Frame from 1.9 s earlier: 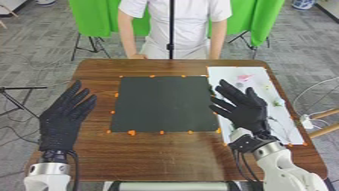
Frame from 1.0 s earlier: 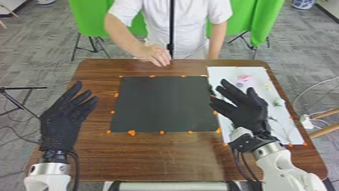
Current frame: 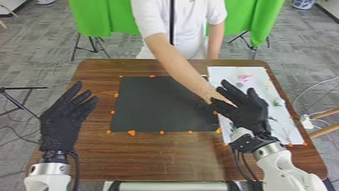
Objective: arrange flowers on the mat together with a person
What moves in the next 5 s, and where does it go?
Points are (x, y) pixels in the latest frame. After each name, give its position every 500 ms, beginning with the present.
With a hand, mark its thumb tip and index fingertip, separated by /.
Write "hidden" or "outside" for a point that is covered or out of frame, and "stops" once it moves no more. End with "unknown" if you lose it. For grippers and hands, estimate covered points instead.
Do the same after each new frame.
leafy green sprig: (233, 120) (209, 69) (128, 110) (131, 114) stops
right robot hand: (250, 89)/(222, 81) (249, 89)/(222, 81) (249, 89)/(222, 81) (249, 89)/(222, 81) (251, 88)/(229, 81) (264, 89)/(245, 84) (284, 92)/(265, 91) (304, 94)/(285, 98) (299, 116)/(289, 117) (288, 128)/(282, 127) (283, 126)/(276, 125)
human hand: (229, 109)/(236, 112) (203, 60)/(209, 59) (129, 101)/(136, 102) (138, 102)/(137, 106) (142, 67)/(139, 73) outside outside outside outside outside outside

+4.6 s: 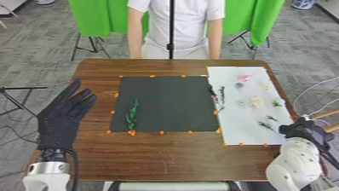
branched olive-green sprig: (275, 128) (273, 122) (270, 116) (219, 99) (169, 97) (159, 106) (161, 113) (162, 116) stops
left robot hand: (57, 97)/(78, 80) (56, 96)/(77, 80) (55, 96)/(76, 79) (56, 93)/(77, 76) (58, 86)/(79, 69) (59, 82)/(81, 65) (60, 81)/(83, 64) (61, 82)/(84, 64) (58, 86)/(80, 69) (50, 91)/(73, 75) (44, 97)/(67, 79)
right robot hand: (286, 130)/(280, 129) (282, 126)/(276, 124) (277, 121)/(271, 118) (227, 104)/(221, 101) (176, 100)/(172, 97) (162, 106)/(157, 103) (159, 111)/(153, 106) (158, 110)/(148, 105) (160, 85)/(144, 92) (215, 70)/(200, 70) (262, 81)/(239, 77)

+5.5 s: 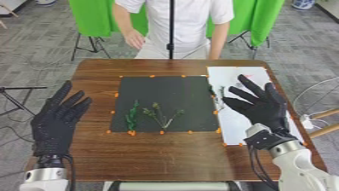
dark green forked sprig: (217, 97) (217, 97) (208, 102) (194, 110) (191, 113) stops
left robot hand: (48, 100)/(69, 82) (54, 100)/(74, 84) (56, 100)/(76, 84) (57, 100)/(77, 84) (58, 99)/(78, 84) (59, 99)/(79, 84) (59, 99)/(79, 84) (59, 99)/(79, 83) (59, 98)/(80, 82) (59, 96)/(80, 80) (57, 93)/(78, 77)
right robot hand: (269, 84)/(239, 76) (265, 85)/(237, 79) (258, 86)/(231, 82) (257, 87)/(231, 83) (258, 87)/(236, 83) (254, 95)/(236, 91) (248, 99)/(236, 100) (244, 97)/(235, 104) (238, 103)/(231, 107) (236, 108)/(231, 109) (230, 100)/(225, 99)
human hand: (145, 40)/(141, 48) (191, 72)/(192, 76) (200, 91)/(206, 91) (184, 86)/(188, 89) (172, 67)/(172, 74) outside outside outside outside outside outside

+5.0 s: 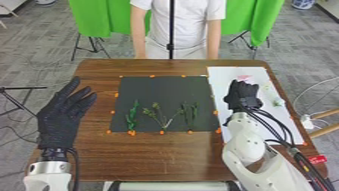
left robot hand: (57, 93)/(78, 77) (49, 88)/(71, 71) (40, 80)/(64, 60) (46, 76)/(70, 58) (51, 73)/(74, 56) (46, 80)/(69, 63) (41, 89)/(63, 71) (45, 90)/(66, 71) (45, 93)/(67, 74) (46, 95)/(67, 77) (48, 97)/(69, 79)
right robot hand: (230, 100)/(225, 99) (151, 105)/(147, 103) (121, 114)/(117, 113) (122, 110)/(117, 108) (127, 107)/(117, 106) (127, 96)/(116, 97) (159, 76)/(144, 78) (239, 65)/(217, 59) (247, 76)/(225, 70) (256, 88)/(233, 82) (259, 92)/(235, 85)
human hand: outside outside outside outside outside outside outside outside outside (151, 42)/(153, 51) (221, 72)/(219, 82)

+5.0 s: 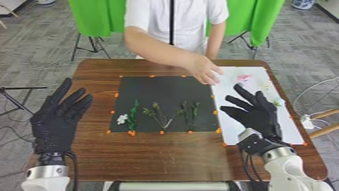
large cream flower: hidden hidden (187, 72) (158, 82) (136, 91) stops
left robot hand: (48, 97)/(69, 79) (50, 96)/(71, 78) (52, 95)/(72, 78) (51, 95)/(72, 77) (53, 95)/(74, 77) (55, 95)/(76, 78) (56, 94)/(77, 77) (57, 94)/(78, 77) (57, 94)/(78, 77) (56, 93)/(78, 76) (55, 93)/(76, 75)
right robot hand: (259, 92)/(235, 85) (259, 92)/(235, 86) (259, 93)/(235, 86) (260, 93)/(235, 86) (258, 94)/(234, 89) (255, 95)/(234, 90) (265, 96)/(251, 89) (279, 90)/(268, 88) (282, 93)/(272, 93) (279, 99)/(271, 98) (276, 102)/(268, 99)
human hand: (221, 72)/(219, 82) (241, 92)/(244, 94) (209, 84)/(213, 81) (155, 80)/(154, 83) (136, 80)/(130, 87) (137, 62)/(130, 68) outside outside outside outside outside

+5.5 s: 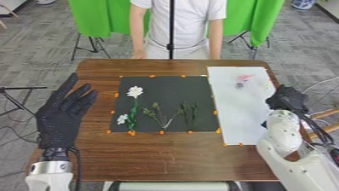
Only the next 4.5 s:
pale blue flower: hidden (202, 79) (162, 95) (155, 100) (154, 105) (151, 103) hidden hidden (151, 111) (151, 111)
left robot hand: (54, 92)/(75, 74) (57, 86)/(79, 68) (57, 80)/(81, 62) (59, 79)/(83, 60) (58, 79)/(82, 60) (59, 79)/(84, 61) (61, 80)/(85, 62) (61, 82)/(84, 65) (57, 86)/(79, 70) (49, 91)/(71, 73)
right robot hand: (272, 104)/(266, 101) (204, 82)/(199, 80) (165, 97)/(160, 97) (158, 102)/(153, 100) (157, 106)/(152, 101) (155, 106)/(147, 97) (155, 107)/(145, 98) (156, 100)/(145, 93) (157, 87)/(146, 85) (182, 76)/(169, 63)

